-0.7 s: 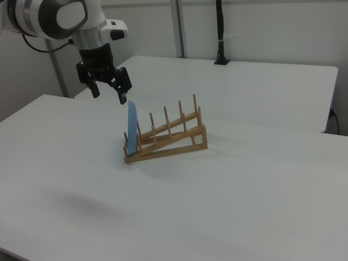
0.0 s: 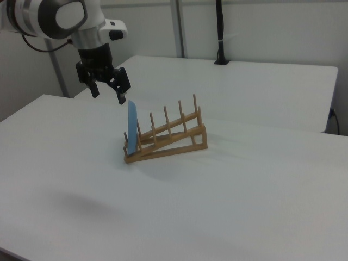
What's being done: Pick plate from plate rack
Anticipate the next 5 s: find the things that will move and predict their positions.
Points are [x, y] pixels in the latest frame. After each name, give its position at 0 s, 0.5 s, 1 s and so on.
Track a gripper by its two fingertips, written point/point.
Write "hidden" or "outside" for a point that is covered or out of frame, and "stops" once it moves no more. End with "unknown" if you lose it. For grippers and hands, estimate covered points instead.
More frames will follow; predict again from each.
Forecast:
blue plate: [132, 128] [132, 128] [132, 128] [132, 128] [131, 128] [131, 128] [128, 122] [128, 127] [130, 145] [132, 163] [135, 177]
wooden plate rack: [166, 135] [166, 135] [166, 135] [166, 135] [166, 135] [166, 135] [162, 134] [159, 134] stops
gripper: [122, 103]/[98, 97] [122, 103]/[98, 97] [125, 104]/[96, 102] [141, 108]/[115, 109] [137, 112]/[116, 112] [138, 119]/[123, 119] [132, 115]/[130, 115] [129, 107]/[128, 107] [123, 117]/[120, 117] [142, 152]/[139, 151] [166, 190]/[164, 189]

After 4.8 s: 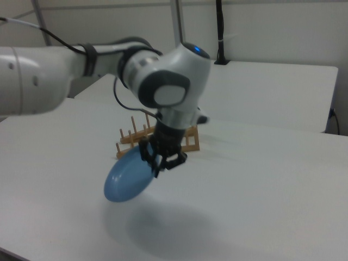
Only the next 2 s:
blue plate: [133, 172] [138, 183] [144, 194] [147, 199] [146, 199]
gripper: [155, 176]/[153, 175] [172, 199]/[170, 198] [180, 207]/[166, 200] [183, 159]/[157, 145] [133, 115]/[111, 100]

